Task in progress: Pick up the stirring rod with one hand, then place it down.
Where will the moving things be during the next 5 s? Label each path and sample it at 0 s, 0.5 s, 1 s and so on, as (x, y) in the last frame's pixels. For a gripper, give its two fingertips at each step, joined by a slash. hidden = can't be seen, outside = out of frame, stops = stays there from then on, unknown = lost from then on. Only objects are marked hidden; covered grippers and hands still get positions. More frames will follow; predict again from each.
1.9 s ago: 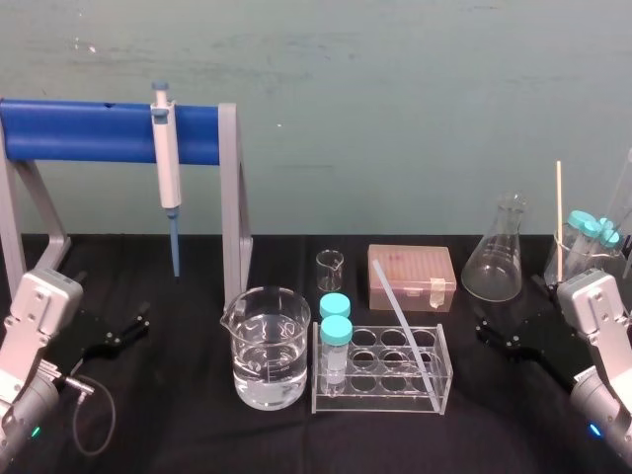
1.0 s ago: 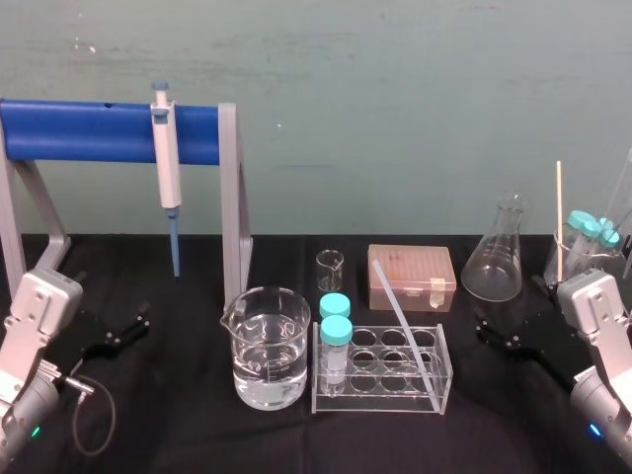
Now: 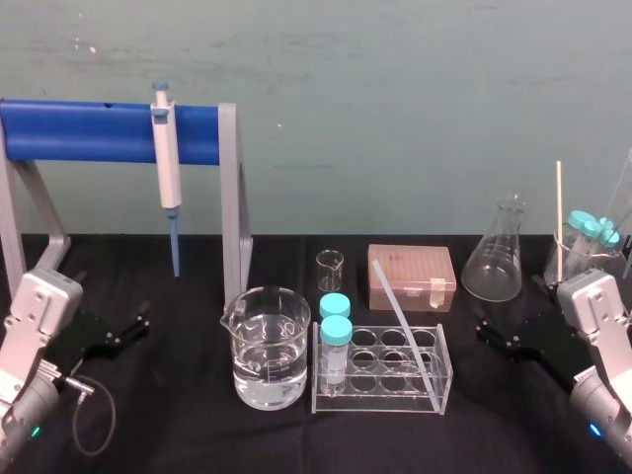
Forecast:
translucent white stirring rod: (408, 335) (408, 335) (408, 335) (408, 335) (408, 335) (408, 335) (408, 335) (408, 335) (409, 331) (410, 328) (413, 313)
robot's right gripper: (474, 305)/(528, 278) (463, 297)/(517, 266) (408, 302)/(458, 260) (377, 298)/(421, 256) (367, 290)/(406, 255) (360, 295)/(395, 267) (360, 299)/(395, 272) (362, 296)/(392, 272) (371, 289)/(385, 278) (380, 286)/(383, 284) (387, 269)/(391, 266)

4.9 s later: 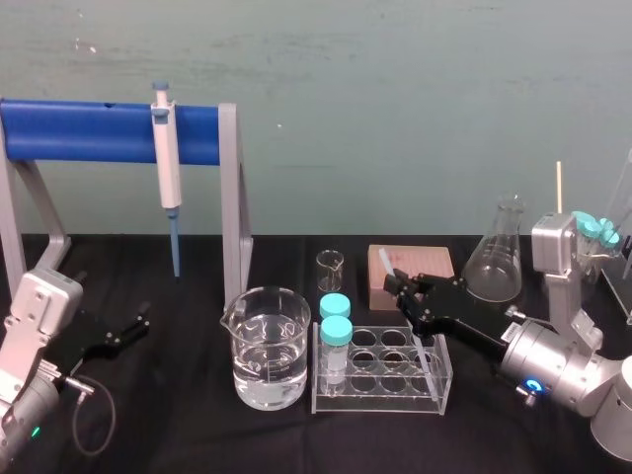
translucent white stirring rod: (411, 325) (423, 267) (438, 224) (457, 243) (460, 251) stops
robot's right gripper: (384, 275)/(388, 273) (391, 225)/(395, 221) (430, 163)/(435, 160) (451, 196)/(455, 194) (453, 201)/(457, 199) stops

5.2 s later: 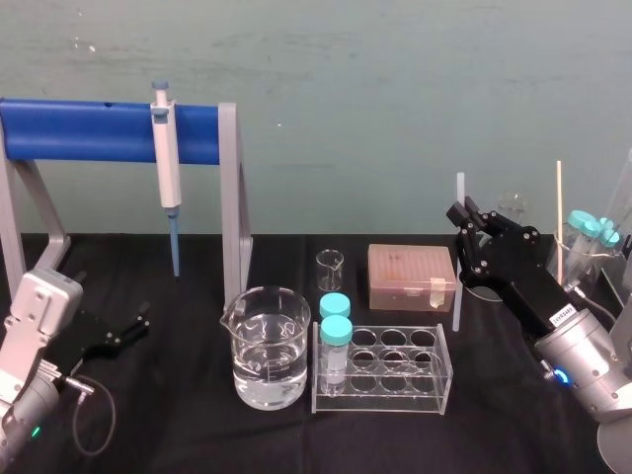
translucent white stirring rod: (460, 252) (454, 251) (439, 267) (422, 281) (416, 291) (410, 301) (409, 317) (409, 326) (408, 331) (407, 337) (407, 337)
robot's right gripper: (453, 202)/(457, 199) (445, 202)/(449, 200) (428, 217)/(432, 214) (406, 232)/(410, 229) (397, 243)/(401, 240) (393, 251)/(397, 248) (389, 271)/(393, 268) (387, 280)/(390, 277) (386, 279)/(390, 275) (374, 283)/(396, 266) (366, 291)/(404, 260)

